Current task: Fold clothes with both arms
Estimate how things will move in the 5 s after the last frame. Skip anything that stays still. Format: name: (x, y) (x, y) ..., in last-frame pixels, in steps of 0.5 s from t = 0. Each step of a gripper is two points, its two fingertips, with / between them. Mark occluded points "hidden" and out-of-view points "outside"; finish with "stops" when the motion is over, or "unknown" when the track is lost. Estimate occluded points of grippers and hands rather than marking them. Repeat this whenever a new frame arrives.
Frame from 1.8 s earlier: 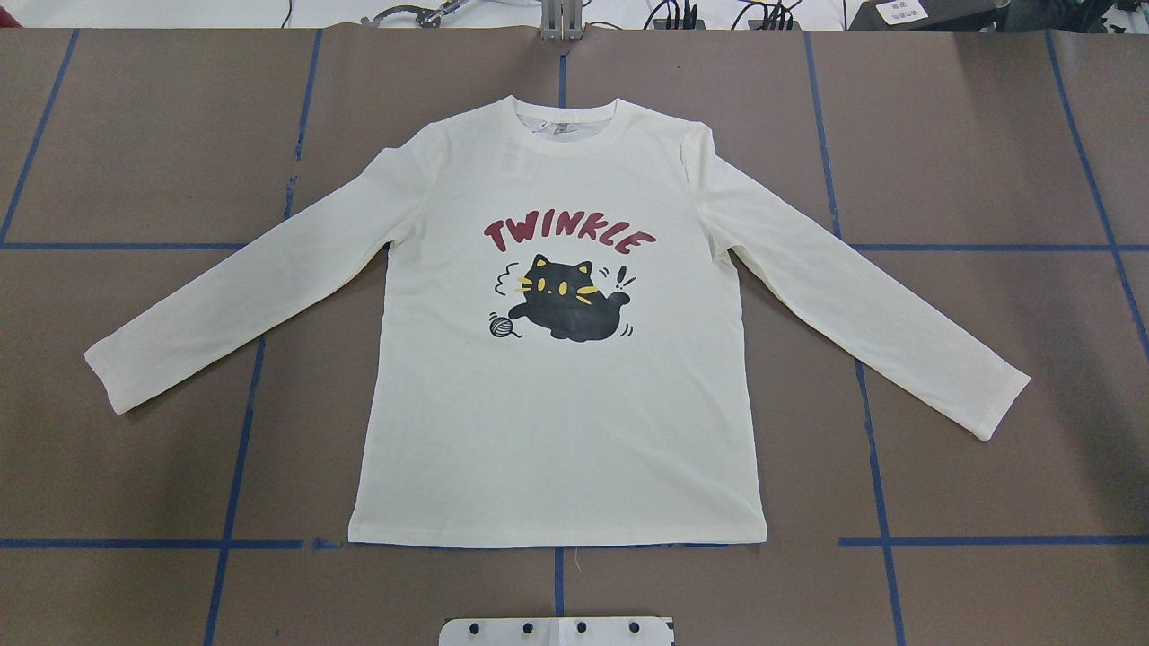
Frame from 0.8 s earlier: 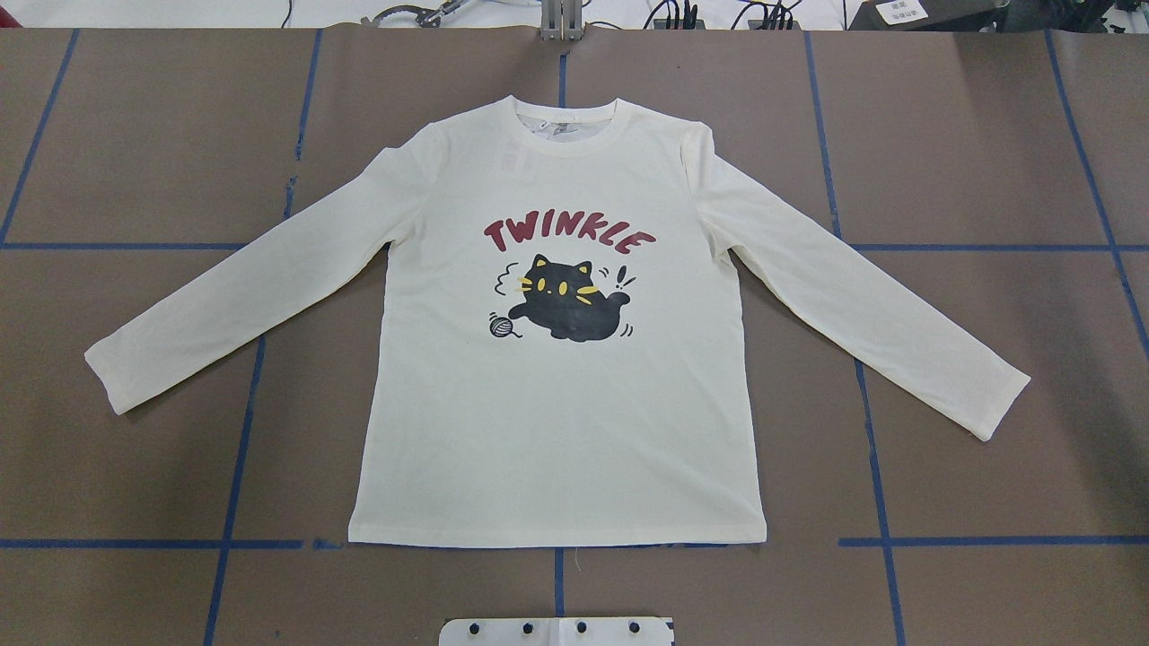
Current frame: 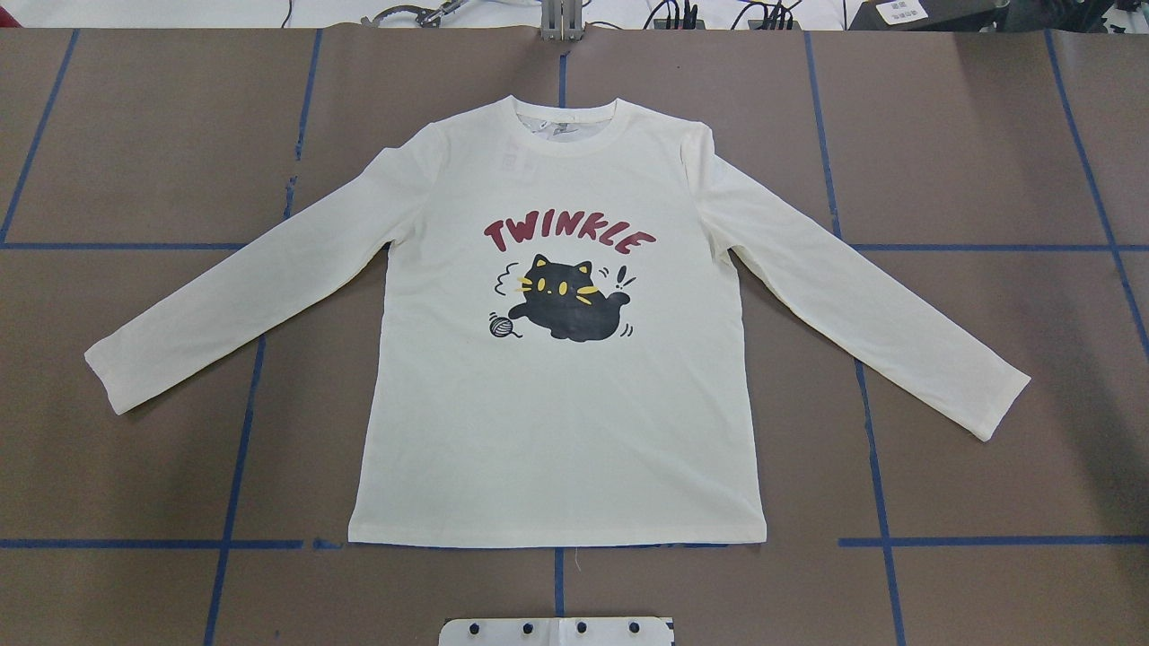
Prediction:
white long-sleeve shirt: (558, 327) (558, 327) (558, 327) (558, 327) (558, 327) (558, 327) (558, 327) (558, 327) (550, 326) (532, 326) (520, 328)
robot's right gripper: outside (1087, 295)/outside (1000, 319)/(1059, 330) (991, 344)/(1048, 360) (994, 360)/(1048, 376) (995, 371)/(1046, 386) (1002, 377)/(1032, 386) (1007, 377)/(1007, 377) (933, 333)/(934, 333) (728, 219)/(729, 220) (479, 197)/(480, 198)

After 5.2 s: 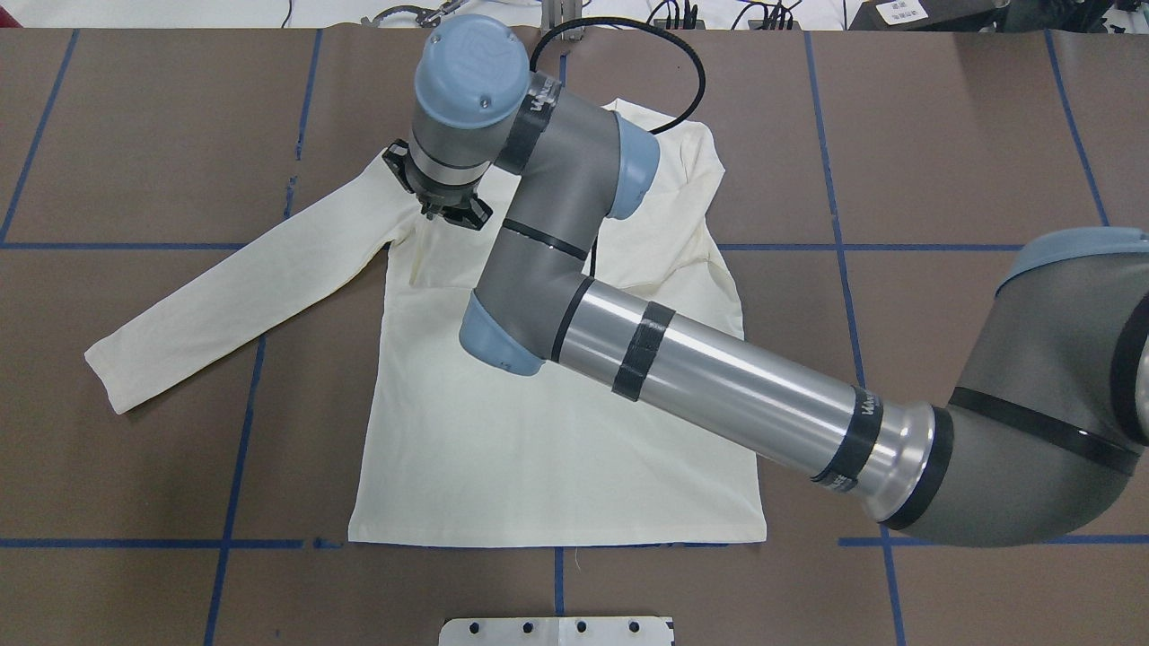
robot's left gripper: outside outside outside outside outside/(9, 294) outside/(51, 333) (41, 350)/(91, 353) (70, 359)/(114, 364) (96, 358)/(123, 361) (125, 353)/(131, 354) (174, 328)/(176, 328)
robot's right gripper: (434, 213)/(435, 213) (382, 267)/(383, 268) (364, 283)/(375, 289) (361, 212)/(419, 252) (562, 177)/(612, 221) (767, 177)/(821, 215) (795, 182)/(849, 220) stops

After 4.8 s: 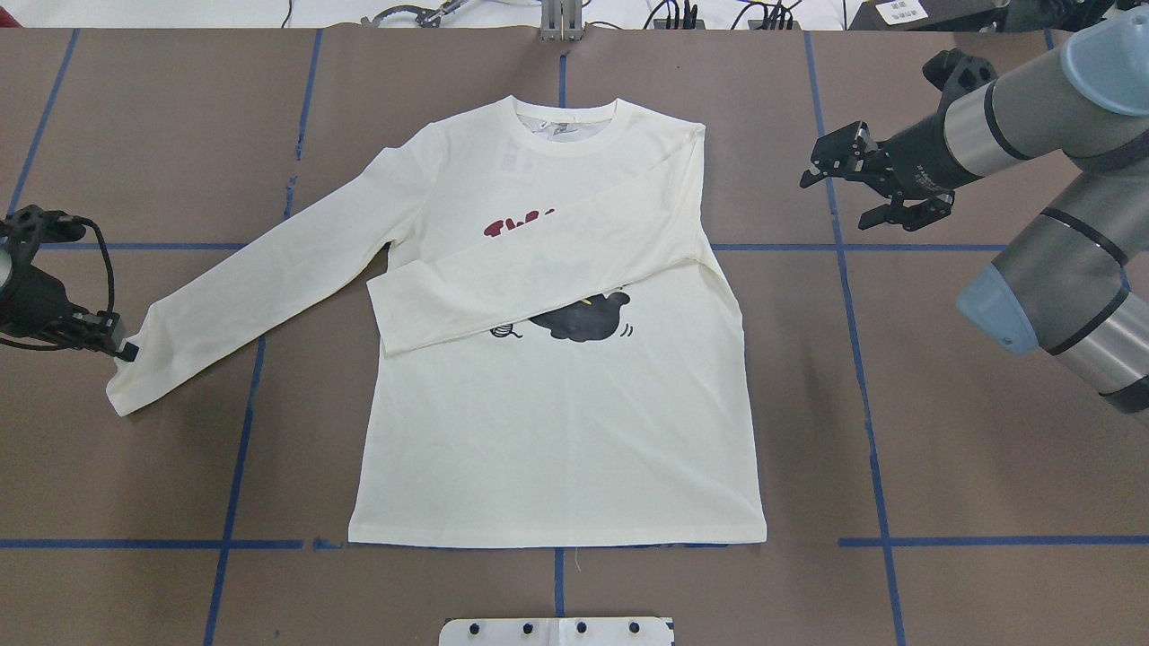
white long-sleeve shirt: (517, 330) (537, 329) (546, 331) (554, 335) stops
robot's left gripper: (137, 353)/(139, 353) (305, 274)/(307, 273) (509, 213)/(511, 213) (655, 254)/(658, 253) (698, 268)/(700, 268) (731, 284)/(735, 283) (697, 231)/(732, 220) (566, 201)/(598, 193) (475, 237)/(504, 232) (456, 250)/(486, 244) (455, 252)/(486, 246)
robot's right gripper: (803, 183)/(857, 221) (821, 166)/(874, 206) (916, 206)/(972, 238) (937, 210)/(994, 241) (938, 209)/(995, 239) (937, 209)/(994, 239) (902, 221)/(960, 250) (783, 310)/(839, 346) (755, 432)/(811, 472) (734, 502)/(782, 533) (721, 513)/(764, 539)

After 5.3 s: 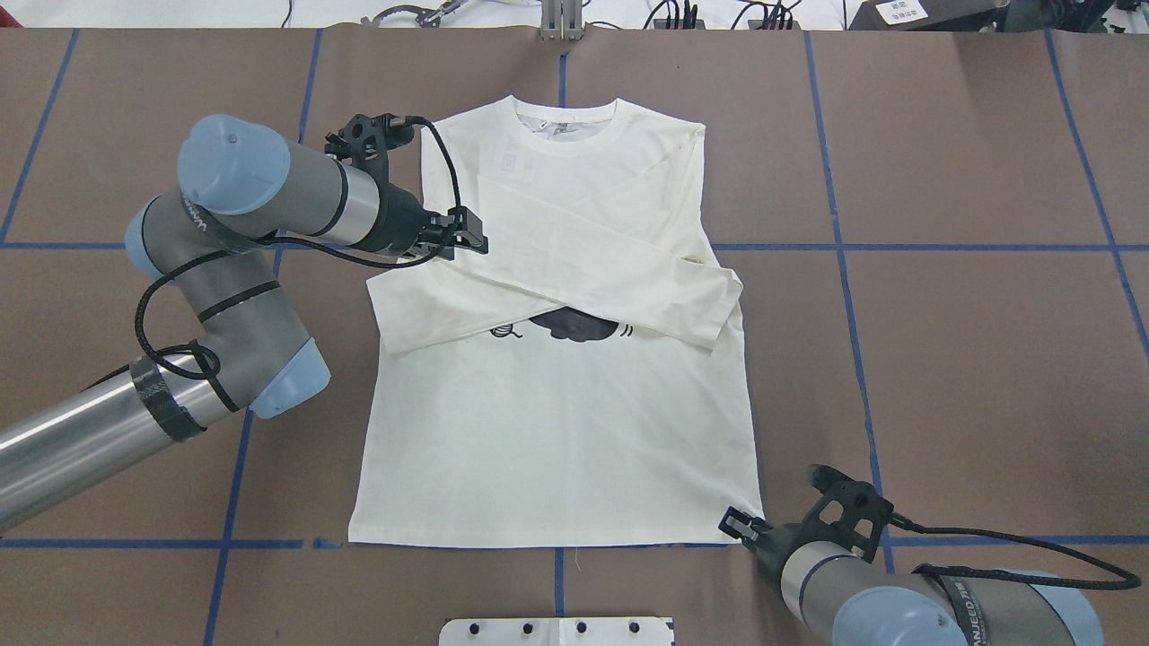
white long-sleeve shirt: (560, 337) (560, 337) (560, 337) (560, 337) (560, 337) (560, 337) (560, 337) (566, 355) (578, 386) (576, 326) (575, 289)
robot's left gripper: (456, 252)/(487, 246) (439, 257)/(471, 251) (382, 366)/(422, 357) (369, 488)/(410, 474) (340, 532)/(381, 517) (340, 536)/(373, 524) (358, 537)/(364, 535) (357, 553)/(359, 553) (370, 554)/(372, 554) (438, 361)/(440, 360) (420, 232)/(422, 232)
robot's right gripper: (732, 515)/(761, 532) (753, 522)/(755, 523) (752, 513)/(754, 514) (750, 516)/(751, 517) (749, 516)/(751, 517) (749, 514)/(751, 516) (749, 514)/(750, 515) (765, 539)/(767, 540) (797, 546)/(799, 547) (747, 360)/(749, 361) (743, 255)/(745, 256)

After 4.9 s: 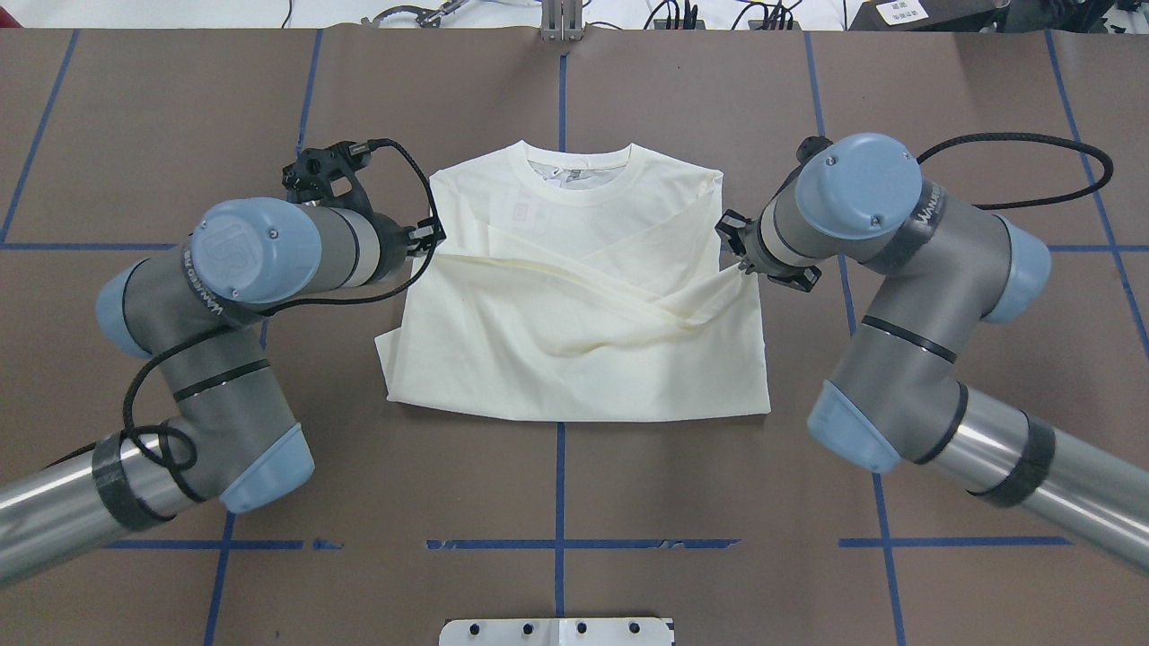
white long-sleeve shirt: (576, 293) (568, 265) (564, 249) (562, 246) (561, 240) (560, 235) stops
robot's left gripper: (423, 246)/(425, 245) (400, 201)/(401, 200) (395, 204)/(396, 204) (398, 192)/(400, 192) (382, 178)/(383, 178) (366, 189)/(368, 188) (354, 199)/(355, 198) (355, 201)/(371, 195) (350, 191)/(375, 181) stops
robot's right gripper: (745, 265)/(747, 266) (736, 216)/(737, 217) (728, 184)/(729, 186) (722, 157)/(723, 158) (727, 140)/(729, 141) (723, 140)/(724, 141) (700, 120)/(719, 135) (690, 114)/(737, 150) (689, 201)/(737, 239) (712, 252)/(760, 291) (709, 271)/(755, 306)

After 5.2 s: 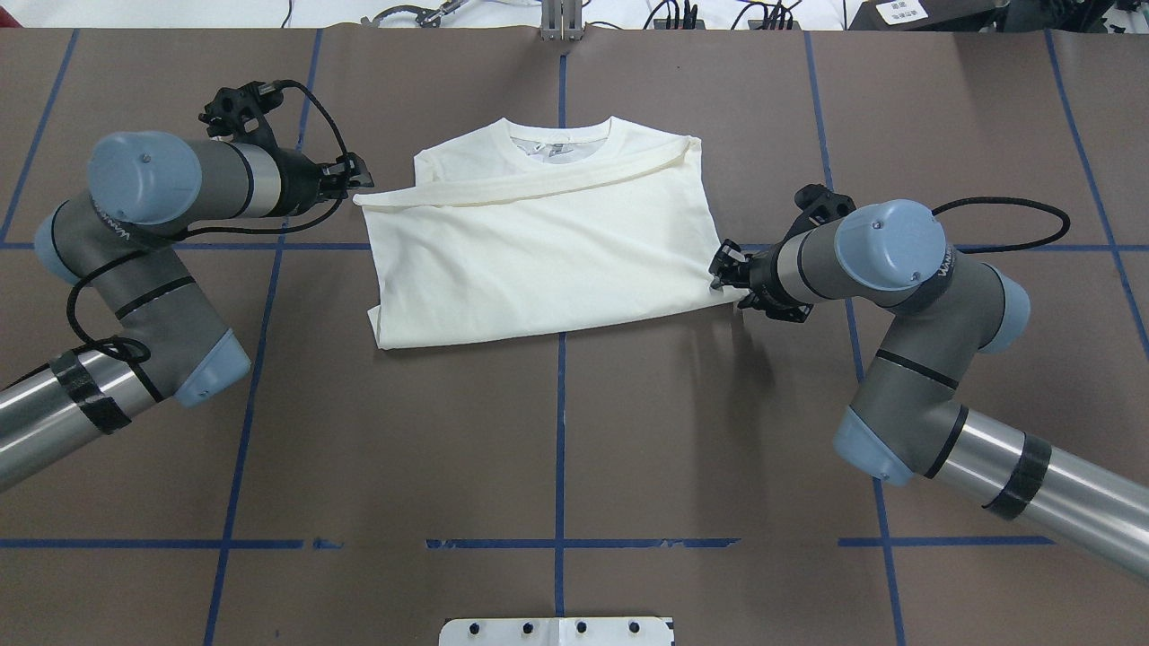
white long-sleeve shirt: (551, 233) (555, 237) (588, 295) (637, 383) (679, 458) stops
robot's left gripper: (348, 189)/(372, 180) (350, 191)/(372, 182) (357, 191)/(379, 182) (377, 198)/(399, 189) (417, 234)/(440, 220) (475, 338)/(503, 317) (475, 367)/(507, 346) (479, 384)/(511, 363) (477, 393)/(508, 374) (482, 390)/(500, 379) (485, 355)/(487, 354)
robot's right gripper: (714, 280)/(745, 303) (732, 293)/(734, 295) (766, 338)/(768, 339) (773, 552)/(777, 554) (755, 588)/(779, 605) (767, 442)/(823, 497) (788, 343)/(836, 403) (781, 309)/(826, 368) (777, 304)/(821, 362) (772, 298)/(816, 356) (772, 296)/(816, 354)

